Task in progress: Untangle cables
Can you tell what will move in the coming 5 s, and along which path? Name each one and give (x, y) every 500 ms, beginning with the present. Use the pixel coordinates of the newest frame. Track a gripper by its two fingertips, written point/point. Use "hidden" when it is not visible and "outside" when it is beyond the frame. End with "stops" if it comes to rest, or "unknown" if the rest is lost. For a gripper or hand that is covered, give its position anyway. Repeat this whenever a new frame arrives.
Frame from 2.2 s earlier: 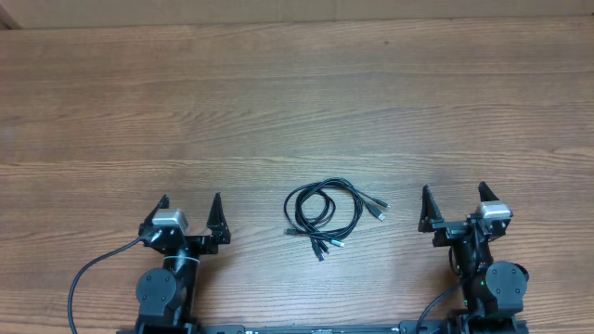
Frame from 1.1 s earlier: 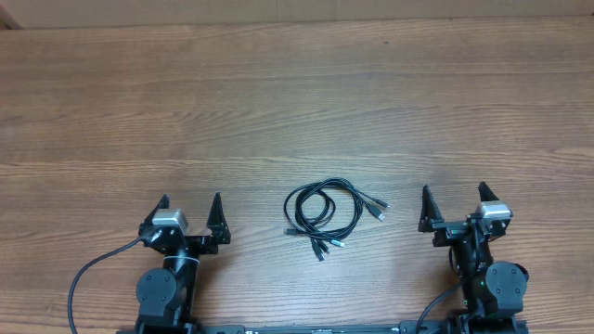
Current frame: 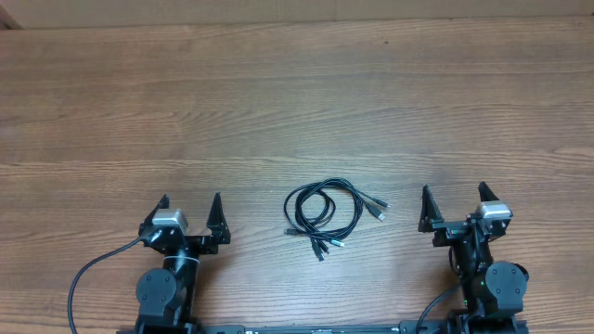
robot's left gripper: (169, 197)/(216, 195) (169, 197)/(216, 195) (170, 197)/(217, 195) (167, 201)/(216, 200) (167, 199)/(216, 198) (178, 188)/(225, 189) (192, 182)/(236, 185) (198, 183)/(240, 187) (202, 184)/(245, 189) (204, 185)/(246, 191) (207, 186)/(249, 192)

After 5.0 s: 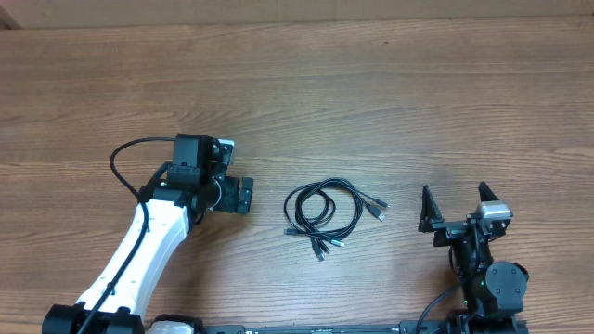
robot's left gripper: (207, 186)/(249, 192) (209, 183)/(251, 189) (210, 183)/(251, 189) (230, 192)/(270, 200) (256, 188)/(296, 199) (257, 200)/(299, 209) (261, 197)/(302, 203) (267, 204)/(307, 210) (274, 204)/(299, 208) (278, 205)/(296, 208) (291, 206)/(292, 206)

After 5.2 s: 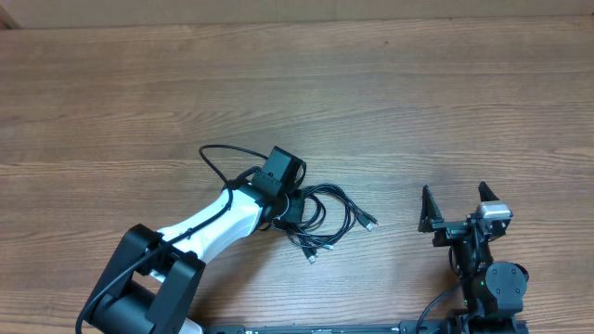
black cable bundle: (323, 217) (333, 211) (342, 205) (350, 202) (351, 210) (352, 219) (352, 232) (356, 227) (362, 217) (364, 212) (367, 206)
robot's left gripper: (290, 206)/(292, 206) (297, 204)/(297, 204) (317, 181)/(317, 181) (321, 181)/(321, 181) (330, 187)/(330, 187) (327, 191)/(327, 192) (338, 208)/(338, 209) (343, 197)/(343, 198) (348, 191)/(348, 191) (350, 188)/(350, 188) (352, 172)/(352, 172)
robot's right gripper: (427, 187)/(478, 184) (427, 187)/(477, 184) (427, 187)/(478, 184) (430, 186)/(481, 184) (415, 191)/(456, 185) (408, 209)/(441, 198) (394, 225)/(429, 201) (386, 241)/(412, 213) (389, 239)/(408, 217) (393, 233)/(402, 222) (391, 236)/(398, 225)

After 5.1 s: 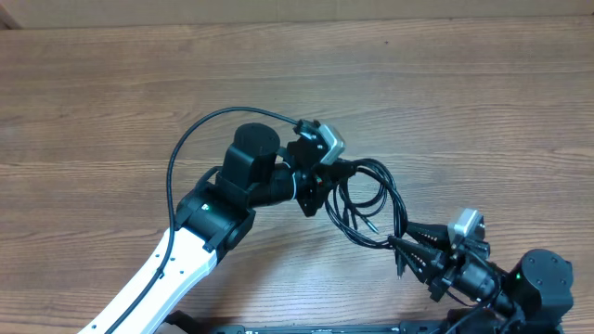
black cable bundle: (368, 205) (369, 193) (370, 182) (378, 190) (386, 199) (390, 200) (394, 200) (397, 200) stops
robot's left gripper: (353, 168)/(353, 169) (346, 158)/(346, 158) (342, 160)/(342, 160) (353, 166)/(353, 166) (371, 178)/(371, 178) (381, 191)/(381, 192) (383, 196)/(383, 196) (384, 197)/(384, 197) (396, 207)/(396, 207) (402, 212)/(402, 213) (402, 211)/(402, 211)
robot's right gripper: (390, 236)/(398, 225) (389, 238)/(394, 229) (380, 253)/(402, 215) (396, 221)/(418, 195) (401, 202)/(412, 194) (403, 199)/(412, 194) (411, 192)/(420, 193) (419, 190)/(428, 194) (420, 189)/(429, 194) (425, 190)/(426, 190) (420, 187)/(434, 192)

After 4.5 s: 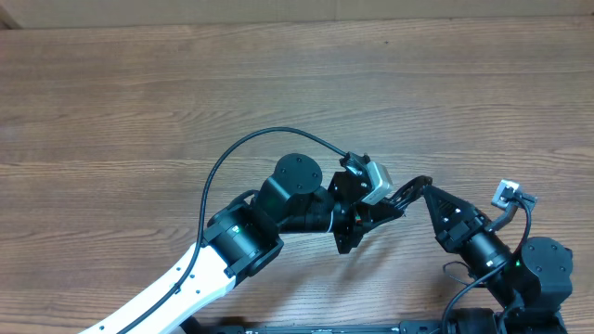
black cable bundle: (401, 199) (399, 198) (376, 202) (362, 207) (362, 213) (363, 217) (367, 217) (373, 219) (374, 227) stops
robot's left gripper: (402, 212)/(402, 213) (402, 211)/(402, 211) (365, 196)/(365, 196) (353, 201)/(353, 201) (353, 203)/(353, 203) (360, 207)/(360, 207) (367, 210)/(367, 210) (372, 213)/(372, 214) (374, 217)/(374, 217) (372, 197)/(375, 230) (367, 204)/(368, 234)
robot's right gripper: (425, 190)/(426, 190) (420, 187)/(434, 192) (409, 204)/(435, 192) (393, 222)/(413, 199) (400, 213)/(400, 213) (398, 216)/(398, 216) (392, 223)/(398, 213) (388, 229)/(403, 205) (394, 218)/(395, 216) stops

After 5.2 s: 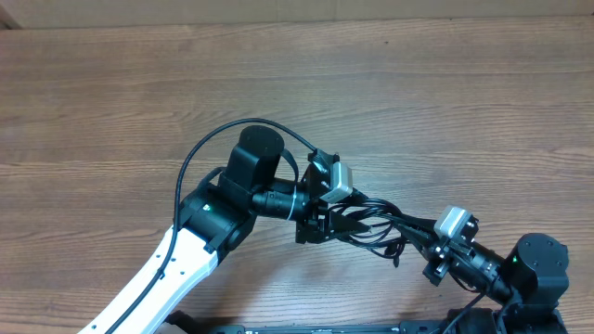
black cable bundle: (370, 225) (368, 230) (366, 233) (366, 233) (364, 230) (365, 218) (367, 215) (368, 213) (365, 208) (349, 187) (344, 177)
robot's left gripper: (366, 203)/(368, 228) (372, 214)/(372, 217) (376, 219)/(376, 223) (375, 218)/(375, 222) (373, 218)/(373, 219) (374, 203)/(374, 204) (379, 204)/(379, 204) (384, 199)/(384, 200) (375, 185)/(375, 185) (338, 161)/(338, 161) (326, 156)/(326, 156)
robot's right gripper: (395, 218)/(395, 218) (394, 219)/(394, 219) (392, 221)/(392, 221) (390, 220)/(390, 220) (388, 222)/(391, 216) (389, 220)/(393, 215) (388, 223)/(392, 215) (389, 222)/(389, 222) (391, 220)/(391, 220) (407, 207)/(407, 207) (423, 200)/(423, 199)

